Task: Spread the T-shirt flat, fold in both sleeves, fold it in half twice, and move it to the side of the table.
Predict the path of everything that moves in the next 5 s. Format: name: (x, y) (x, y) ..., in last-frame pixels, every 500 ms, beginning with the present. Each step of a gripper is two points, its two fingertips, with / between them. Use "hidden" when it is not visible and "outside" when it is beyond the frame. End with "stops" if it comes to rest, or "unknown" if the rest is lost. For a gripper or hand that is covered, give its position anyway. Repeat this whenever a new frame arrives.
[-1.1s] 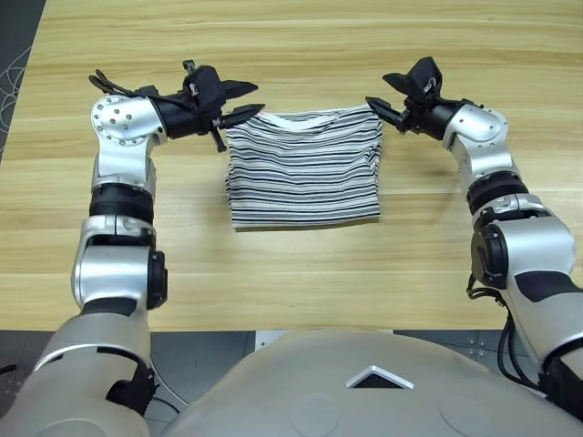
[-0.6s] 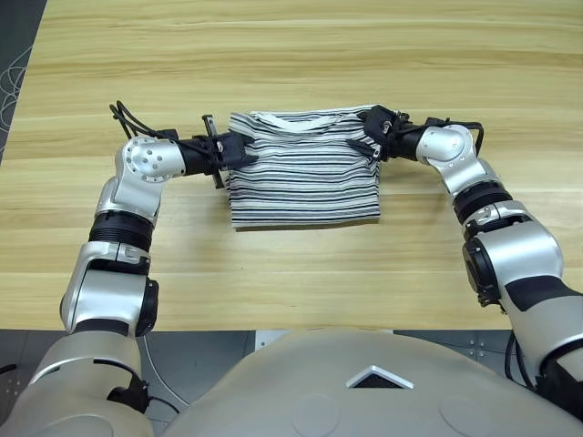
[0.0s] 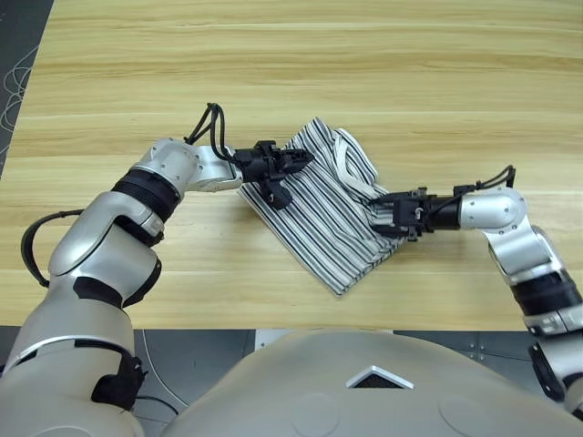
striped T-shirt: (323, 208) (320, 220) (320, 220) (320, 220) (320, 220) (320, 220) (320, 220) (320, 218) (320, 214) (320, 211) (314, 210)
left gripper: (314, 157)/(307, 164) (326, 160)/(319, 166) (318, 121)/(312, 129) (253, 196)/(252, 214) (253, 258)/(247, 278) (280, 277)/(272, 295) (293, 277)/(286, 295) (296, 274)/(290, 289) (298, 270)/(292, 281) (299, 267)/(295, 274) (278, 253)/(275, 260)
right gripper: (368, 202)/(371, 228) (355, 206)/(353, 236) (419, 97)/(406, 131) (438, 142)/(429, 183) (414, 223)/(426, 245) (398, 246)/(412, 262) (384, 254)/(400, 268) (376, 258)/(391, 269) (370, 261)/(382, 268) (364, 263)/(374, 268) (362, 257)/(371, 263)

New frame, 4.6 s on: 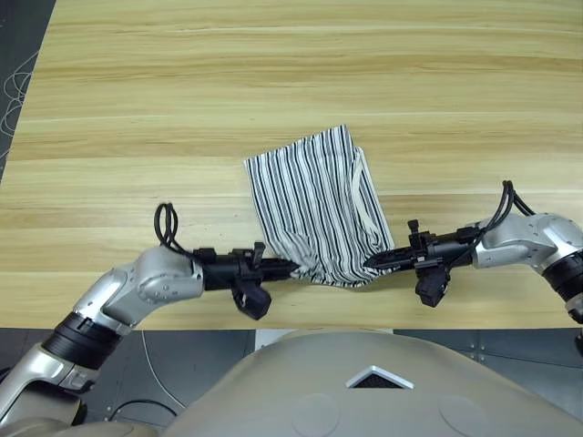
striped T-shirt: (320, 210) (312, 210) (303, 207) (299, 193) (294, 186) (292, 177) (295, 170) (295, 170) (368, 156) (497, 150) (534, 156)
left gripper: (300, 266)/(295, 272) (272, 250)/(270, 257) (250, 229)/(249, 238) (249, 185)/(247, 195) (244, 152)/(246, 165) (236, 127)/(241, 142) (215, 90)/(223, 106) (192, 72)/(202, 88) (198, 80)/(210, 93) (208, 57)/(222, 61) (246, 50)/(259, 49)
right gripper: (363, 264)/(373, 268) (362, 255)/(371, 262) (355, 232)/(364, 243) (345, 192)/(351, 203) (339, 166)/(340, 184) (344, 138)/(340, 158) (352, 120)/(346, 139) (311, 153)/(308, 171) (353, 163)/(351, 178) (498, 118)/(486, 126) (559, 40)/(550, 44)

